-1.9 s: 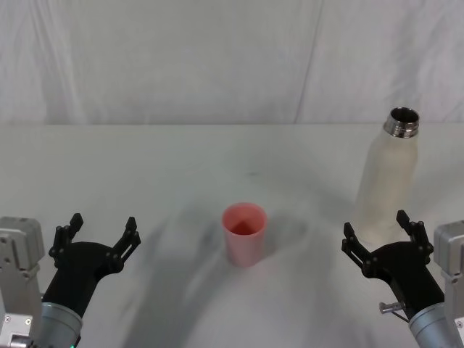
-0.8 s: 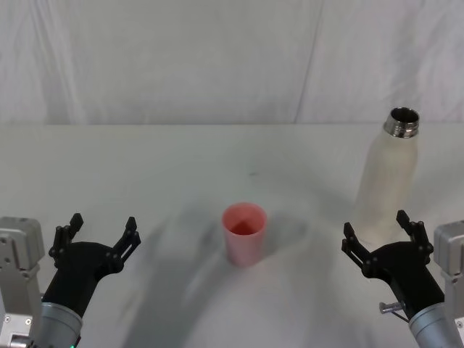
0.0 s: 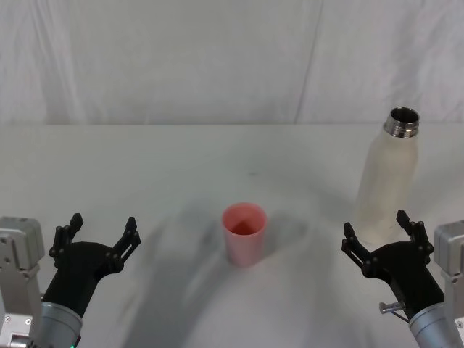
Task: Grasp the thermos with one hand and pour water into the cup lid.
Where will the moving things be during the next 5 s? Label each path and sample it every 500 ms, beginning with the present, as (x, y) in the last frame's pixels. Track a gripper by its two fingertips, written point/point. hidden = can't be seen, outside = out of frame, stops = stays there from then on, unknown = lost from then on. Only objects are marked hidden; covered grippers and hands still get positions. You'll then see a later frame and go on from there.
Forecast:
robot's right gripper: (347, 221)/(397, 211) (350, 227)/(398, 217) (364, 215)/(413, 207) (372, 198)/(420, 191) (367, 191)/(414, 184) (362, 189)/(407, 183) (356, 186)/(401, 179) stops

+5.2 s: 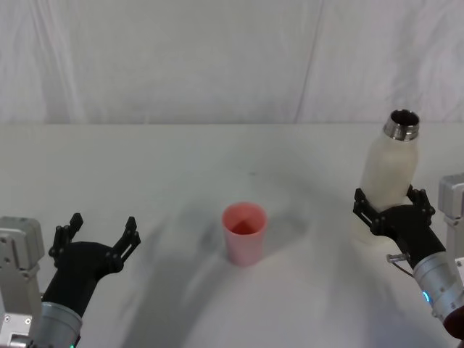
cream thermos bottle: (387, 180) (398, 174) (400, 177) (396, 182) (375, 188) (359, 196) (354, 199) (349, 201) (341, 199) (335, 198) (330, 194)
robot's right gripper: (359, 187)/(401, 180) (371, 185)/(417, 172) (378, 191)/(425, 171) (379, 197)/(424, 171) (364, 206)/(403, 176) (356, 213)/(390, 182) (349, 214)/(380, 181) (341, 213)/(367, 180) (334, 211)/(355, 177) (330, 209)/(350, 175) (327, 204)/(345, 170)

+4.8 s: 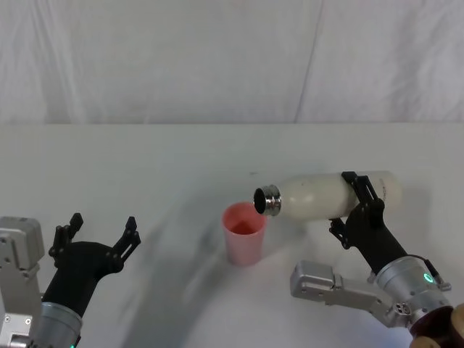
cream thermos bottle: (331, 195) (330, 191) (330, 189) (329, 187) (329, 186) (331, 185) (331, 185) (332, 185) (332, 186) stops
robot's right gripper: (327, 206)/(345, 172) (327, 201)/(344, 166) (327, 198)/(342, 164) (326, 197)/(340, 163) (327, 196)/(340, 162) (329, 194)/(343, 161) (330, 194)/(344, 160) (330, 195)/(343, 161) (330, 195)/(343, 161) (329, 197)/(343, 163) (329, 199)/(343, 165)

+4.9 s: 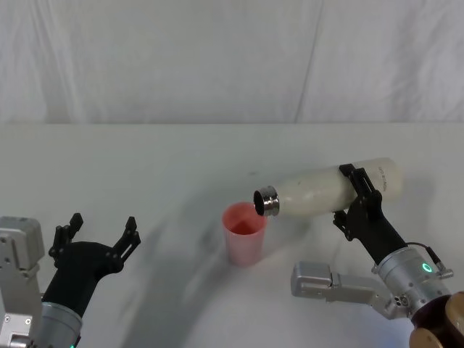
cream thermos bottle: (331, 189) (333, 188) (334, 187) (333, 185) (331, 185) (333, 185) (343, 180) (359, 176) (376, 172) (390, 173) (395, 177)
robot's right gripper: (329, 199)/(343, 165) (331, 198)/(344, 165) (332, 196)/(345, 163) (332, 194)/(345, 160) (330, 193)/(343, 160) (330, 196)/(345, 162) (337, 190)/(358, 155) (350, 180)/(388, 148) (360, 185)/(404, 160) (364, 187)/(409, 169) (367, 190)/(412, 177)

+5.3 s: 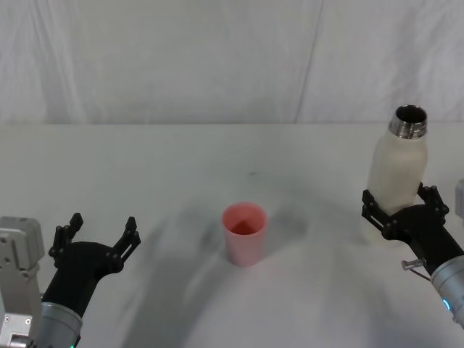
cream thermos bottle: (395, 178) (389, 175) (382, 176) (375, 177) (371, 179) (368, 181) (366, 182) stops
robot's right gripper: (366, 188)/(410, 178) (359, 186)/(403, 177) (354, 186)/(397, 176) (347, 191)/(390, 179) (344, 187)/(386, 177) (340, 188)/(381, 179) (340, 191)/(381, 182) (342, 191)/(382, 182) (339, 192)/(380, 183) stops

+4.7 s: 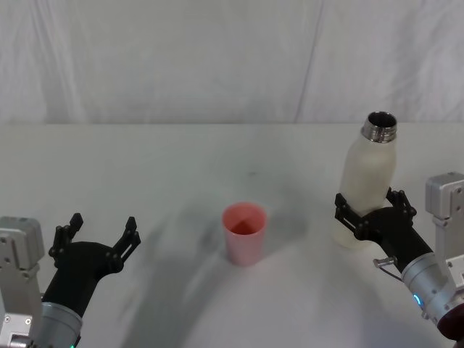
robot's right gripper: (339, 192)/(380, 183) (338, 192)/(381, 183) (338, 192)/(381, 183) (338, 193)/(381, 183) (337, 199)/(380, 190) (344, 205)/(387, 196) (351, 214)/(395, 205) (356, 216)/(401, 207) (360, 221)/(405, 211) (358, 228)/(402, 218) (357, 229)/(402, 219)

